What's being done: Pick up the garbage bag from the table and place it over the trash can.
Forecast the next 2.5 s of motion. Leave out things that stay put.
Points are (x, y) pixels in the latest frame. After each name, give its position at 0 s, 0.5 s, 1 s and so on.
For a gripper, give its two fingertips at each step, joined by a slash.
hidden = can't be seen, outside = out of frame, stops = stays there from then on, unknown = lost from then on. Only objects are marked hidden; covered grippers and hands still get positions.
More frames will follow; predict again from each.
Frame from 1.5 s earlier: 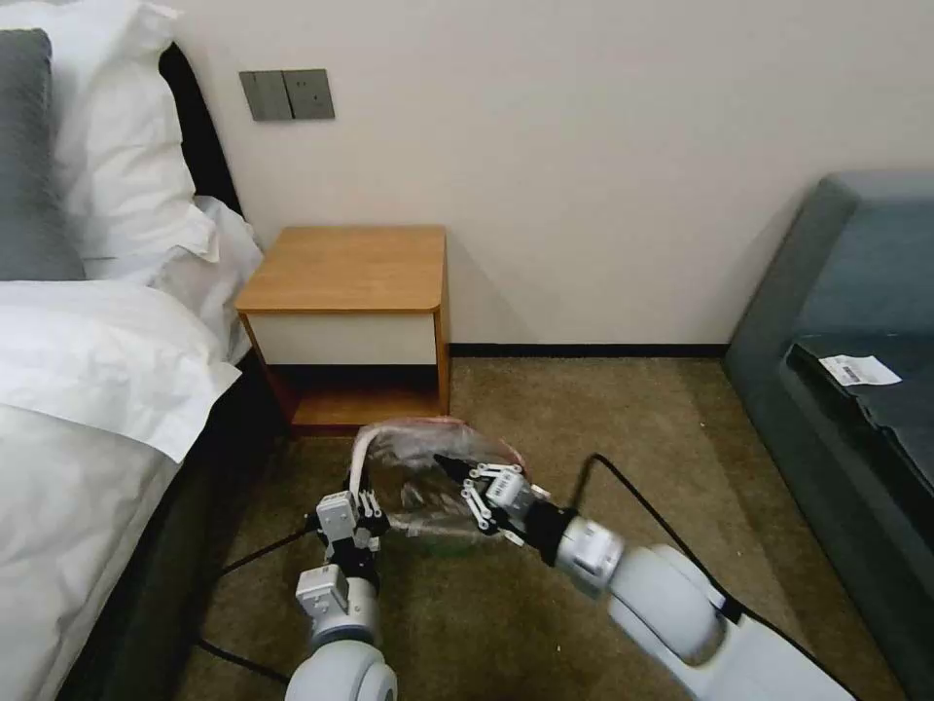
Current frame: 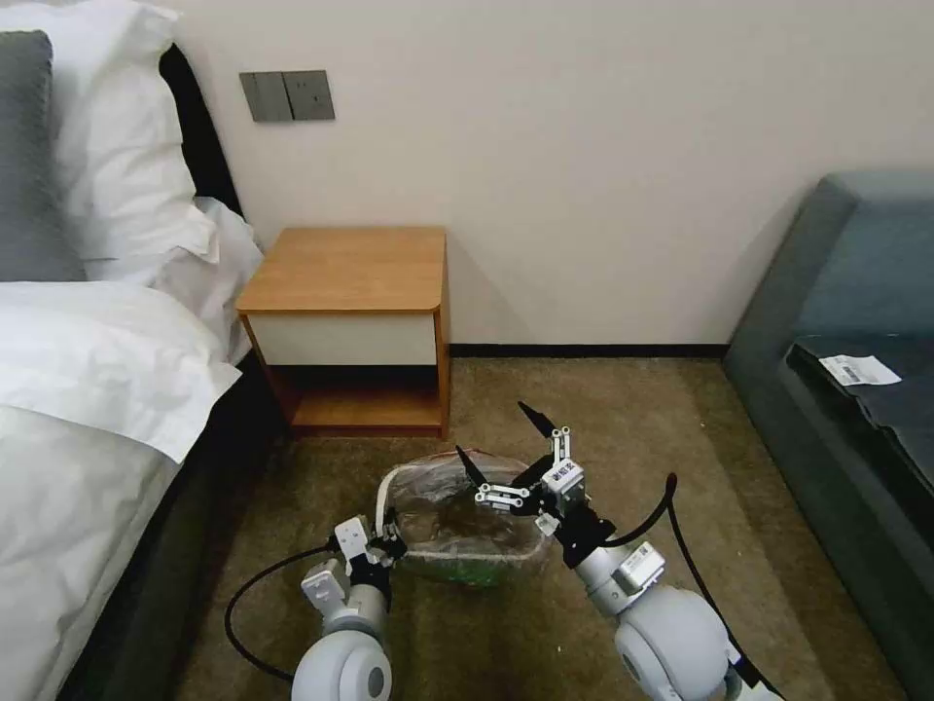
clear plastic garbage bag: (467, 516) (466, 505) (465, 494) stops
light green trash can: (463, 520) (463, 511) (463, 503) stops
robot's left gripper: (388, 514)/(393, 511) (380, 517)/(400, 508) (361, 518)/(412, 497) (357, 511)/(410, 491) (339, 444)/(398, 434) (341, 433)/(401, 435)
robot's right gripper: (523, 407)/(462, 449) (539, 400)/(474, 431) (538, 397)/(473, 427) (536, 397)/(471, 426) (575, 408)/(508, 422) (584, 431)/(520, 441)

